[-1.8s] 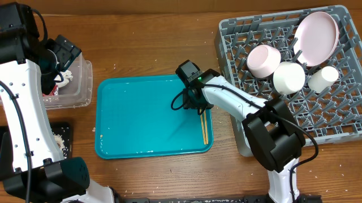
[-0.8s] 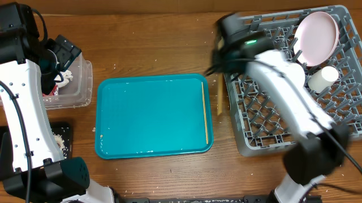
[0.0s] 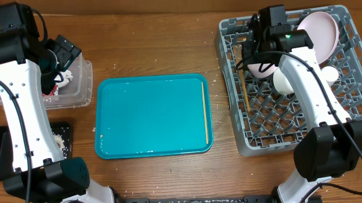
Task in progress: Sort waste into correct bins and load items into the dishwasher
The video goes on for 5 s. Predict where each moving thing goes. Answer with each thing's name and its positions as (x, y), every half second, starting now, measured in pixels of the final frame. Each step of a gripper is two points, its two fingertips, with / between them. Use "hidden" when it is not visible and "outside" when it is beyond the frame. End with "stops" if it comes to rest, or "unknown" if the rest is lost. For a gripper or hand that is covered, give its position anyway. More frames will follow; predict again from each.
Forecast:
wooden chopstick: (205, 113) (205, 113) (205, 113) (202, 113) (197, 113) (214, 93) (253, 61) (241, 82) stops
robot's right gripper: (244, 55)/(252, 54) (231, 60)/(246, 60) (195, 78)/(215, 78) (192, 103)/(207, 104) (198, 105)/(199, 105) (216, 71)/(216, 71) (251, 52)/(251, 52) (241, 62)/(253, 61) (251, 71)/(268, 73) (226, 109)/(248, 111) (221, 108)/(252, 113)

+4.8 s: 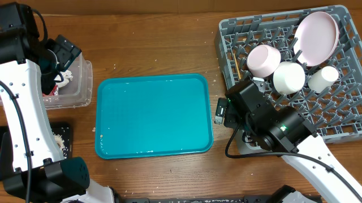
robot's left gripper: (56, 82)/(76, 55) (56, 82)/(76, 55) (56, 82)/(76, 55) (56, 82)/(76, 55) (56, 82)/(76, 55) (56, 82)/(76, 55) (56, 82)/(76, 55) (56, 82)/(76, 55) (56, 82)/(76, 55) (57, 85)/(77, 58) (67, 71)/(94, 52)
robot's right gripper: (221, 109)/(252, 113) (225, 115)/(257, 119) (242, 106)/(271, 112) (270, 119)/(298, 121) (267, 110)/(295, 109) (266, 109)/(294, 109) (264, 112)/(292, 113) stops

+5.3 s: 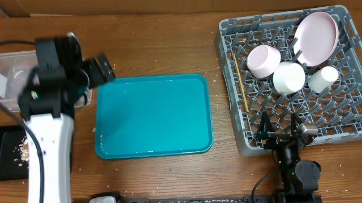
robot's left gripper: (78, 77)/(109, 65) (98, 117)/(127, 112) (106, 118)/(133, 116) (106, 118)/(134, 119) (107, 120)/(135, 122) (112, 116)/(142, 122) (107, 111)/(139, 118) (109, 114)/(139, 121) (104, 117)/(135, 121) (101, 117)/(132, 120) (101, 117)/(132, 120)

